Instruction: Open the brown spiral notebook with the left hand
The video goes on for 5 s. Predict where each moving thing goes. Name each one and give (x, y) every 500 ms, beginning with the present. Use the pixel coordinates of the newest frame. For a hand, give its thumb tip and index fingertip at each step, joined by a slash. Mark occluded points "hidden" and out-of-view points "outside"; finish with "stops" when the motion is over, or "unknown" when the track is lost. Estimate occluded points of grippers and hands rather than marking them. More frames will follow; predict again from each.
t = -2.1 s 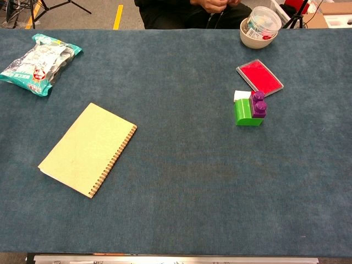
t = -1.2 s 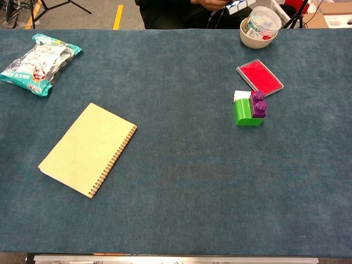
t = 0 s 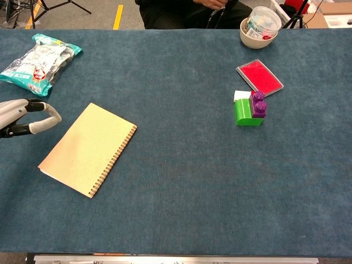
brown spiral notebook: (88, 150) (88, 150) (88, 150) (88, 150) (88, 150) (83, 148) (75, 145) (73, 142) stops
left robot hand: (57, 119)/(60, 120) (84, 131)/(92, 118) (116, 146)/(127, 128) (134, 157)/(142, 137) (135, 160)/(140, 141) (123, 149)/(126, 132) (109, 132)/(108, 116) (87, 117)/(89, 102) (32, 131)/(61, 103) (36, 141)/(64, 114) (42, 146)/(70, 120)

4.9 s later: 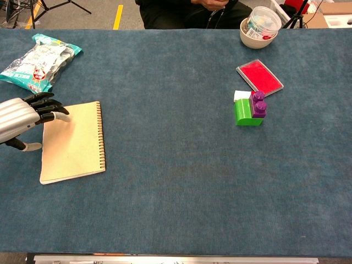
brown spiral notebook: (73, 142) (73, 142) (75, 142) (83, 141) (99, 137) (114, 130) (117, 127) (121, 128) (114, 130) (89, 133) (70, 133)
left robot hand: (41, 146)/(69, 120) (44, 147)/(71, 122) (43, 149)/(71, 123) (53, 149)/(80, 122) (70, 143)/(91, 111) (90, 129)/(107, 99) (108, 122)/(123, 108) (113, 129)/(123, 120) (97, 133)/(97, 128) (66, 133)/(65, 128) (55, 125)/(55, 121)

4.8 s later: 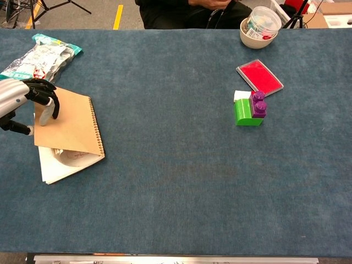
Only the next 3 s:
brown spiral notebook: (68, 133) (74, 135) (83, 140) (97, 140) (103, 142) (107, 144) (107, 144)
left robot hand: (43, 129)/(42, 124) (73, 119)/(74, 117) (119, 134)/(140, 127) (150, 161)/(189, 137) (131, 149)/(165, 117) (95, 133)/(120, 93) (15, 109)/(20, 62)

